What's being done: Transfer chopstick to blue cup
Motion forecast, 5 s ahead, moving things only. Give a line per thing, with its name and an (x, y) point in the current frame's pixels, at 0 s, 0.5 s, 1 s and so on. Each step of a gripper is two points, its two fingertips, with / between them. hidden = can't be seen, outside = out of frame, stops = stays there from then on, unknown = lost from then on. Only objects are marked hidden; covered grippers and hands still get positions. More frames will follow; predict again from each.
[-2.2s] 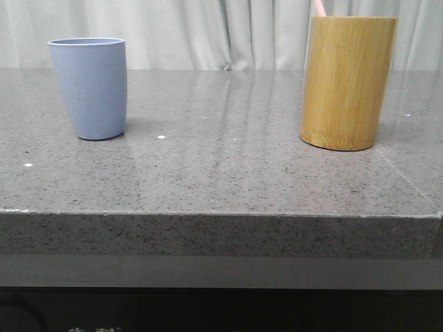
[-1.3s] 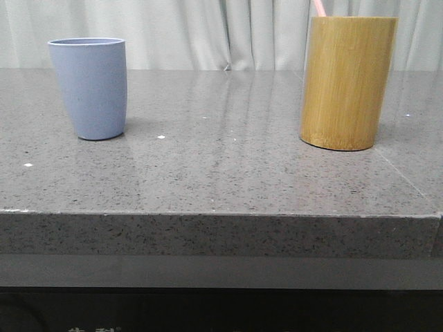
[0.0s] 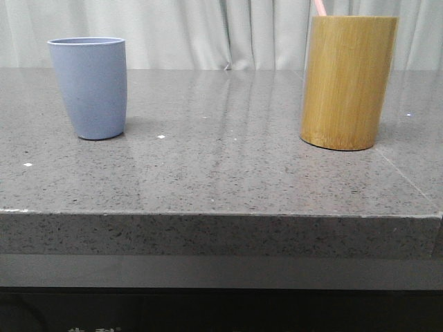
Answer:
blue cup: (92, 87) (92, 87) (92, 87) (92, 87) (92, 87) (92, 87) (92, 87) (106, 72) (200, 45) (222, 85) (229, 92)
black gripper: outside outside outside outside outside (100, 56)/(156, 59) (120, 66)/(134, 68) (130, 51)/(142, 51) (226, 16)/(239, 17) (248, 63)/(261, 65) (246, 70)/(277, 71)

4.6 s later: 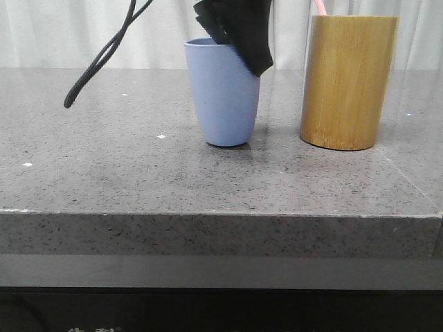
pink chopstick: (321, 10) (321, 10) (321, 10) (321, 10) (321, 10) (321, 10) (321, 10) (321, 10) (321, 10) (325, 10) (338, 9)
black gripper: (251, 69)/(264, 71) (246, 70)/(279, 71) outside outside outside outside outside outside outside outside outside

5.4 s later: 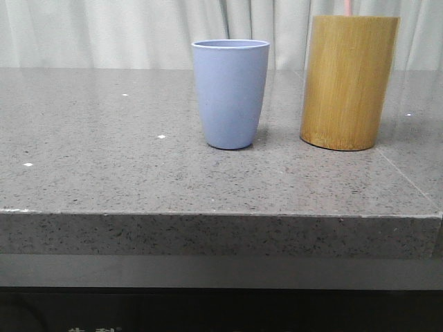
pink chopstick: (348, 8) hidden (237, 19) (224, 22) (211, 26) stops

